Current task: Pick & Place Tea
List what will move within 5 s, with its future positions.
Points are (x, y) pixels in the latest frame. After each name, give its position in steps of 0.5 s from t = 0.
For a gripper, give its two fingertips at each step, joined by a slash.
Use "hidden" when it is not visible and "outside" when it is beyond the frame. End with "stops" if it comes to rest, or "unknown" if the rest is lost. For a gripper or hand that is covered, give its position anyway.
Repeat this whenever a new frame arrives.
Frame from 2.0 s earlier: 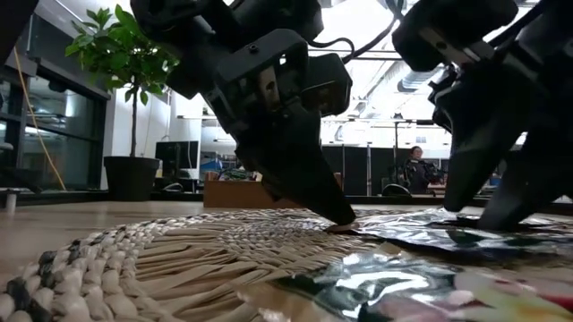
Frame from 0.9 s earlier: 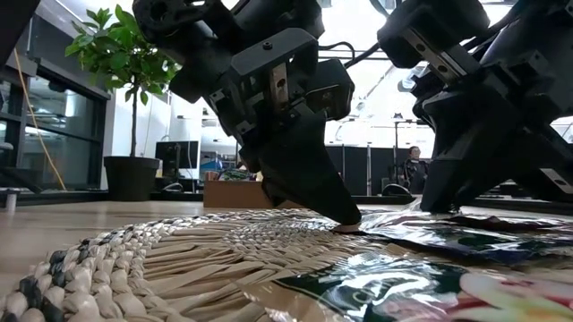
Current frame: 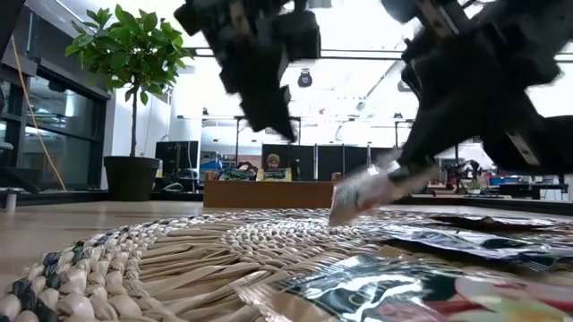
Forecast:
pinkish tea packet: (381, 188) (371, 159) (361, 130) (351, 101) (336, 115) (323, 146) (320, 166) (320, 166) (319, 170) (316, 175) (313, 176)
robot's left gripper: (292, 146)/(291, 140) (294, 133)/(293, 126) (312, 112)/(314, 104) (321, 91)/(323, 84) (283, 90)/(283, 83) (243, 55)/(241, 46) (236, 50)/(233, 41) stops
robot's right gripper: (402, 166)/(402, 166) (392, 93)/(392, 93) (382, 102)/(382, 102) (361, 95)/(361, 95) (342, 100)/(342, 100) (332, 136)/(332, 136) (328, 155)/(328, 155) (330, 155)/(330, 155) (332, 155)/(331, 155) (334, 155)/(332, 155) (339, 150)/(337, 151)

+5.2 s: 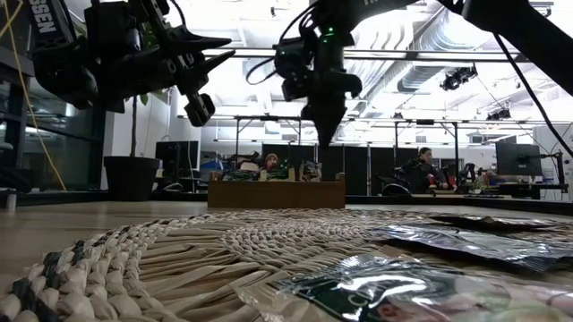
robot's left gripper: (234, 49)/(231, 40) (235, 53)/(231, 45) (236, 59)/(233, 50) (236, 60)/(233, 51) (236, 62)/(233, 53) (236, 62)/(233, 53) (236, 62)/(233, 53) (235, 62)/(232, 53) (250, 83)/(248, 75) (283, 76)/(282, 66) (364, 99)/(367, 86)
robot's right gripper: (328, 145)/(326, 146) (308, 143)/(305, 144) (304, 153)/(298, 152) (322, 174)/(313, 174) (315, 176)/(313, 176) (317, 176)/(321, 177) (320, 172)/(323, 173) (335, 125)/(338, 128) (376, 75)/(376, 84) (408, 107)/(405, 116) (489, 168)/(488, 168)

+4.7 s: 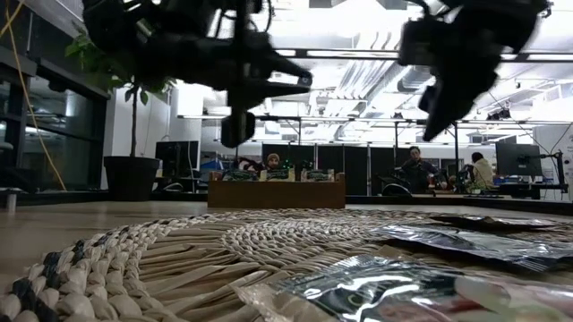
robot's left gripper: (307, 88)/(308, 77) (407, 103)/(411, 90) (424, 139)/(431, 127) (419, 146)/(426, 135) (413, 184)/(421, 173) (463, 182)/(471, 170) (450, 197)/(459, 186) (419, 194)/(428, 184) (413, 202)/(423, 192) (424, 190)/(436, 178) (406, 206)/(443, 168)
robot's right gripper: (427, 133)/(424, 138) (514, 164)/(513, 164) (533, 159)/(532, 159) (534, 184)/(534, 184) (544, 213)/(544, 213) (547, 240)/(547, 240) (555, 250)/(555, 250) (559, 253)/(559, 253) (551, 249)/(551, 249) stops

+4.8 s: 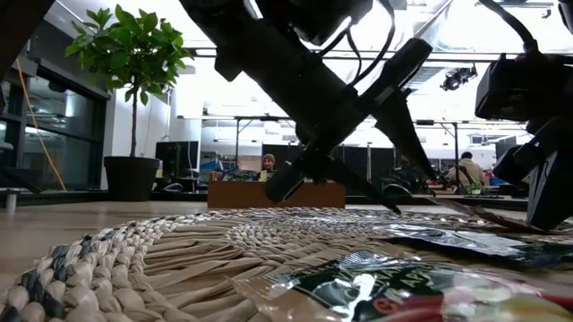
brownish tea packet: (486, 216) (487, 216) (487, 217) (488, 218) (490, 218) (485, 198) (445, 122) (379, 78) (327, 64) (309, 81) (312, 110)
robot's left gripper: (403, 208)/(434, 178) (416, 221)/(453, 180) (423, 223)/(453, 187) (437, 208)/(440, 206) (439, 207)/(439, 207) (436, 202)/(436, 202) (408, 114)/(408, 114) (356, 72)/(356, 72) (313, 55)/(313, 55) (298, 66)/(298, 66) (301, 105)/(301, 105)
robot's right gripper: (549, 249)/(549, 249) (546, 247)/(546, 247) (531, 241)/(531, 241) (528, 239)/(528, 239) (532, 231)/(532, 231) (498, 139)/(498, 139) (493, 75)/(493, 75) (499, 72)/(499, 72) (493, 78)/(493, 78) (468, 81)/(468, 81) (459, 83)/(459, 83)

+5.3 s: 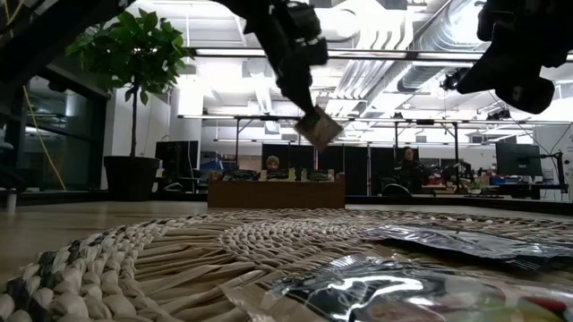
brownish tea packet: (318, 129) (311, 156) (310, 157) (310, 157) hidden hidden hidden hidden hidden hidden hidden
robot's left gripper: (313, 116)/(313, 116) (305, 144)/(305, 144) (306, 143)/(306, 143) (308, 143)/(308, 143) (309, 142)/(309, 142) (310, 142)/(311, 142) (314, 136)/(316, 135) (329, 110)/(329, 110) (355, 96)/(355, 96) (301, 125)/(301, 125) (209, 204)/(209, 204)
robot's right gripper: (459, 89)/(459, 89) (461, 116)/(461, 116) (459, 117)/(459, 117) (460, 117)/(460, 117) (462, 118)/(462, 118) (462, 118)/(462, 118) (462, 118)/(462, 118) (477, 119)/(477, 119) (526, 104)/(526, 104) (553, 137)/(553, 137) outside

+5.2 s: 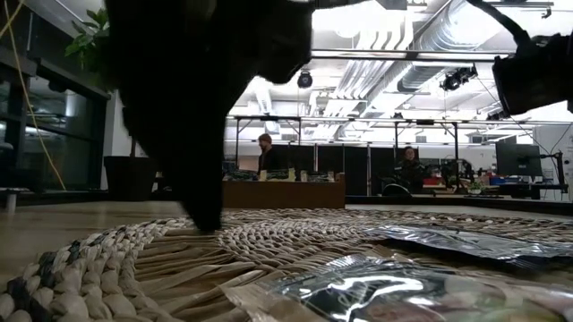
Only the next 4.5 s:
dark blue tea packet: (471, 245) (408, 237) (311, 224) (303, 220) (306, 219) stops
green cinnamon apple tea packet: (413, 294) (326, 279) (216, 244) (218, 233) (224, 233) stops
round woven placemat: (295, 263) (307, 258) (309, 249) (321, 243) stops
shiny peach tea packet: hidden hidden (419, 247) (431, 243) (434, 241) stops
robot's left gripper: (215, 229)/(215, 229) (189, 270)/(189, 270) (141, 244)/(141, 244) (147, 211)/(147, 211) (180, 169)/(180, 169) (281, 150)/(281, 150) (287, 171)/(287, 171) (278, 179)/(278, 179) (274, 227)/(274, 227) (272, 228)/(272, 228)
robot's right gripper: outside outside (467, 234)/(467, 234) (446, 225)/(446, 225) (426, 135)/(426, 135) (447, 83)/(447, 83) (453, 107)/(453, 107) (448, 104)/(448, 104) (455, 83)/(455, 83) (425, 103)/(412, 108)

